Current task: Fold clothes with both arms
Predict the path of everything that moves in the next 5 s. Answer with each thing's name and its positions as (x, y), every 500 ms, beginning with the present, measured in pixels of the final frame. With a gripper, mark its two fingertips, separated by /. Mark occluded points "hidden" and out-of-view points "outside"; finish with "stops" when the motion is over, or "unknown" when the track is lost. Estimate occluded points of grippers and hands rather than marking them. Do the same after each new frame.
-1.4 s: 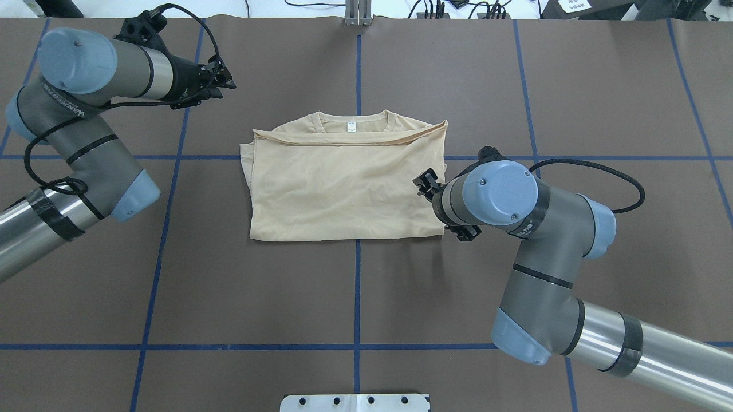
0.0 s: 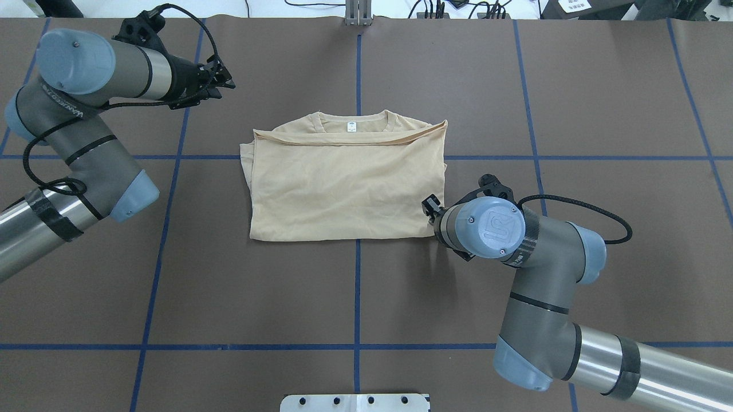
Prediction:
cream T-shirt: (347, 180) (360, 203) (374, 225) (384, 245) (384, 255) (384, 265) stops
robot's left gripper: (221, 94)/(234, 84) (223, 93)/(235, 84) (233, 104)/(248, 93) (238, 127)/(264, 105) (231, 173)/(264, 150) (236, 221)/(268, 203) (255, 262)/(282, 249) (260, 265)/(285, 254) (262, 262)/(281, 253) (261, 262)/(277, 255) (263, 262)/(275, 257)
robot's right gripper: (433, 219)/(446, 236) (443, 222)/(444, 223) (451, 270)/(452, 271) (445, 349)/(446, 350) (441, 380)/(449, 389) (433, 307)/(461, 342) (439, 235)/(475, 273) stops

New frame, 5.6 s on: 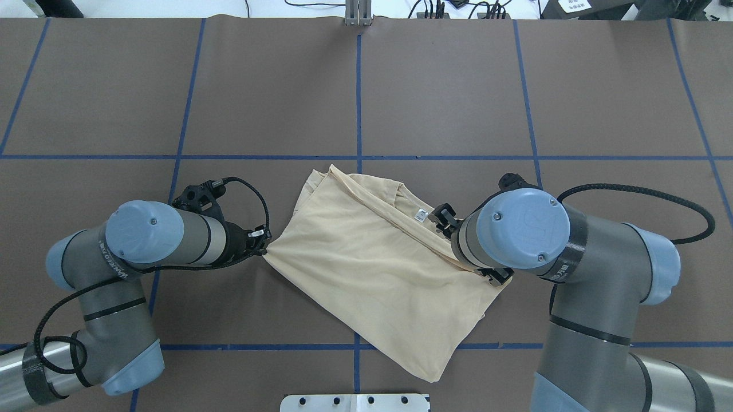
cream T-shirt: (384, 267) (371, 248) (342, 215) stops
robot's left gripper: (264, 249)/(264, 249) (270, 189)/(270, 189) (276, 119)/(276, 118) (274, 107)/(285, 102) (256, 107)/(278, 96) (225, 122)/(248, 110) (197, 136)/(220, 124) (195, 139)/(219, 127) stops
robot's right gripper: (442, 230)/(477, 266) (442, 223)/(476, 260) (444, 207)/(478, 244) (422, 180)/(453, 216) (401, 129)/(428, 163) (375, 104)/(406, 129) (370, 111)/(403, 118) (364, 114)/(387, 115) (367, 115)/(388, 114) (368, 114)/(385, 113) (373, 113)/(377, 112)

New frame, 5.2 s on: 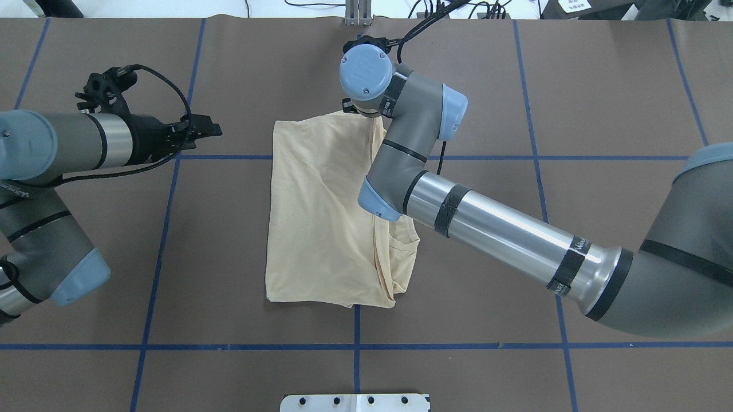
robot's right gripper: (376, 111)/(376, 111) (387, 103)/(387, 103) (395, 107)/(396, 107) (384, 106)/(404, 104) (397, 149)/(423, 159) (400, 224)/(419, 245) (399, 269)/(415, 293) (398, 279)/(413, 301) (393, 275)/(407, 297) (388, 273)/(402, 295) (392, 279)/(397, 286)

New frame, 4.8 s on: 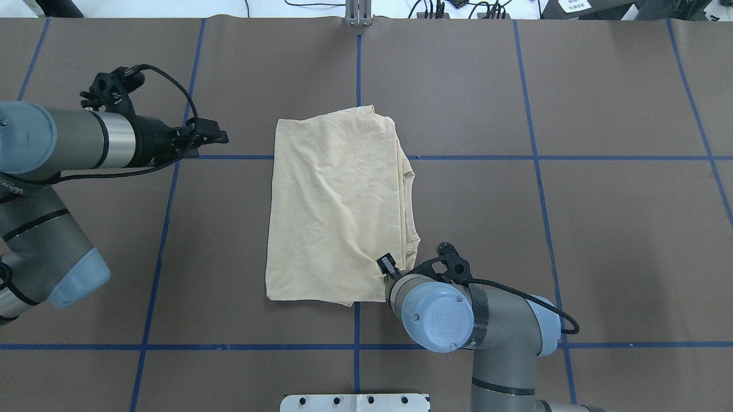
cream T-shirt: (341, 209) (341, 209) (345, 214) (348, 218) (349, 221) (349, 222) (349, 222) (349, 222) (349, 222) (349, 222) (350, 230)
robot's left gripper: (200, 151)/(227, 138) (200, 150)/(228, 137) (202, 150)/(228, 135) (222, 169)/(246, 147) (251, 236)/(273, 209) (262, 286)/(283, 261) (272, 308)/(291, 287) (272, 316)/(291, 296) (280, 315)/(290, 304) (288, 307)/(289, 306) (292, 308)/(293, 306)
robot's right gripper: (389, 274)/(400, 291) (394, 280)/(395, 282) (400, 284)/(402, 286) (402, 288)/(403, 290) (404, 293)/(405, 295) (404, 294)/(406, 296) (403, 294)/(405, 296) (402, 294)/(403, 296) stops

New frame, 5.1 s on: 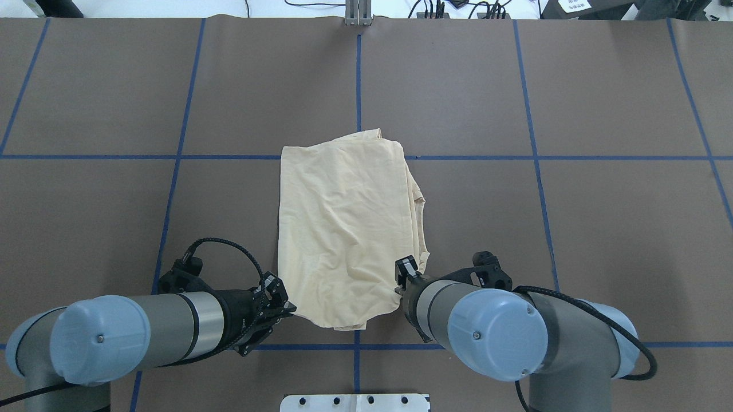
cream T-shirt: (350, 231) (350, 224) (350, 212) (351, 204) (347, 197) (343, 185) (346, 177) stops
robot's left gripper: (292, 308)/(293, 307) (295, 293)/(296, 292) (290, 218)/(291, 217) (290, 176)/(290, 174) (290, 161)/(290, 160) (287, 145)/(288, 144) (287, 118)/(290, 112) (266, 96)/(274, 78) (232, 96)/(249, 79) (120, 109)/(153, 103) outside
robot's right gripper: (400, 290)/(401, 293) (415, 272)/(416, 275) (403, 207)/(403, 210) (391, 175)/(392, 177) (389, 164)/(390, 166) (390, 151)/(391, 153) (383, 112)/(392, 132) (394, 74)/(412, 109) (445, 62)/(474, 91) (584, 58)/(625, 71) outside

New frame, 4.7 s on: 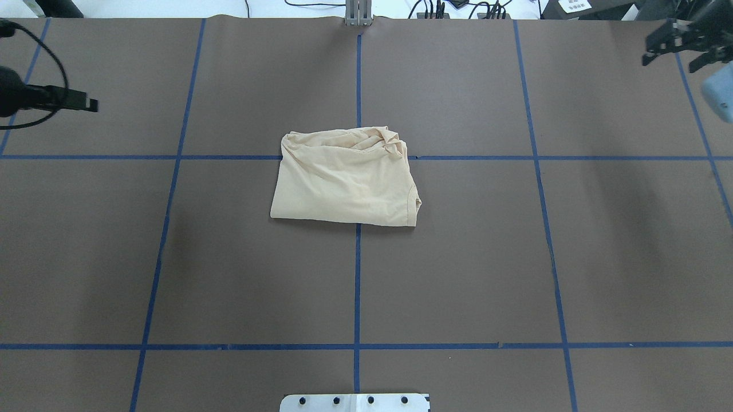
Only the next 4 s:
robot's left gripper: (51, 104)/(90, 106) outside outside outside outside outside outside outside outside
robot's right gripper: (650, 63)/(693, 69) outside outside outside outside outside outside outside outside

